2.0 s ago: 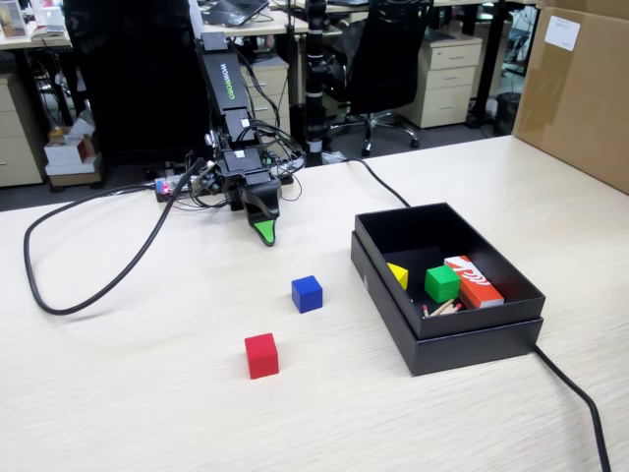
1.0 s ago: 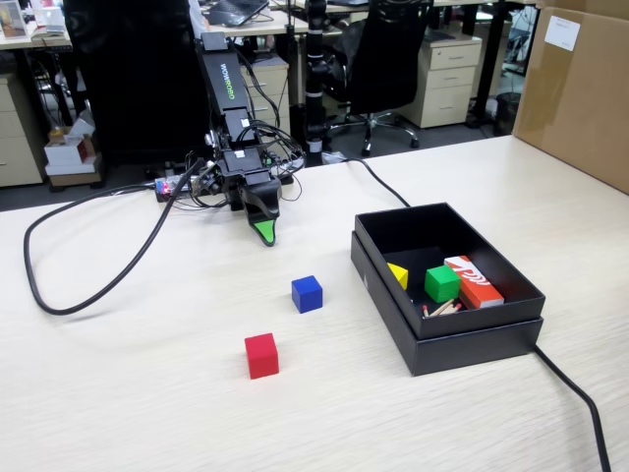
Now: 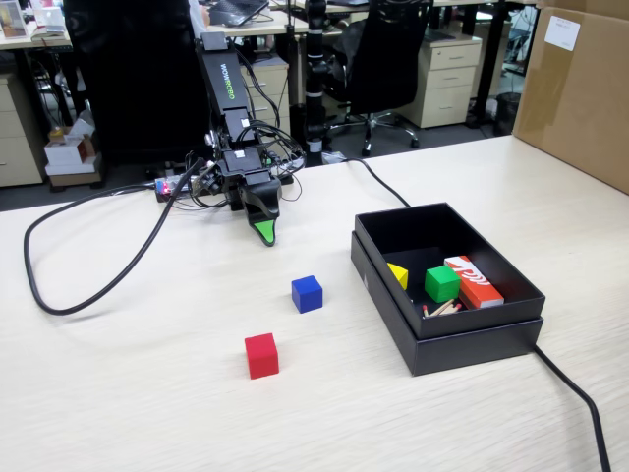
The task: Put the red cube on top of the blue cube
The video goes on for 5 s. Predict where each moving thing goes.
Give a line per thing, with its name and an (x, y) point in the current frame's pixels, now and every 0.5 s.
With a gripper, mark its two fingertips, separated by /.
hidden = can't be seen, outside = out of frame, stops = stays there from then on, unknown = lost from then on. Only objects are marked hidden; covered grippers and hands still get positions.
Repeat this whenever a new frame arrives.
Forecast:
black robot gripper: (269, 245)/(270, 243) (269, 245)/(270, 243) (265, 243)/(269, 236) (263, 251)/(271, 245) (261, 283)/(266, 293) (259, 315)/(261, 341) (259, 330)/(262, 359) (259, 340)/(264, 370) (260, 340)/(266, 370) (258, 340)/(263, 370) (258, 340)/(262, 364)

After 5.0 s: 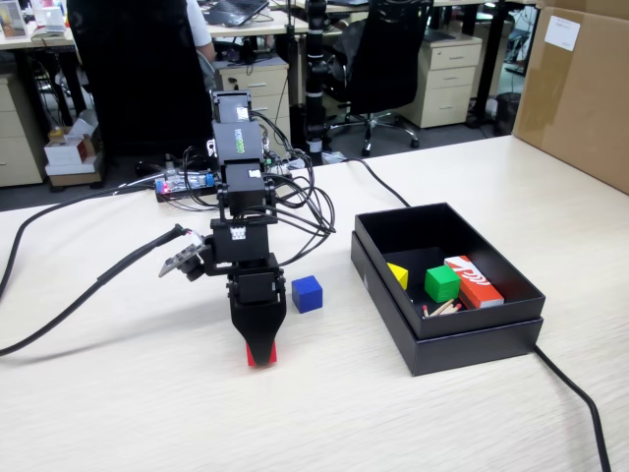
red cube: (260, 346) (276, 296) (291, 247) (303, 239) (303, 256) (304, 262) (305, 269) stops
black robot gripper: (258, 340)/(262, 364) (274, 294)/(279, 313) (290, 247)/(296, 263) (301, 240)/(308, 255) (301, 256)/(307, 271) (301, 262)/(308, 278) (302, 268)/(308, 285) (303, 270)/(311, 288) (304, 270)/(315, 290) (305, 270)/(318, 292) (301, 247)/(314, 251)

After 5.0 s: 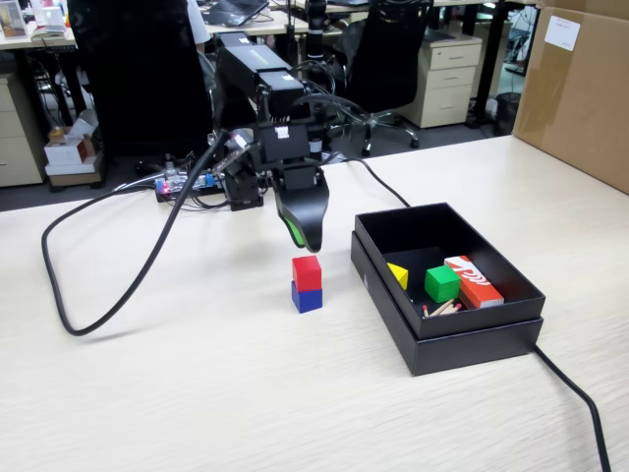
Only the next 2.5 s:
black robot gripper: (301, 247)/(314, 251) (278, 207)/(290, 202) (272, 227)/(277, 223) (266, 243)/(267, 241) (261, 245)/(262, 243) (260, 248)/(261, 246)

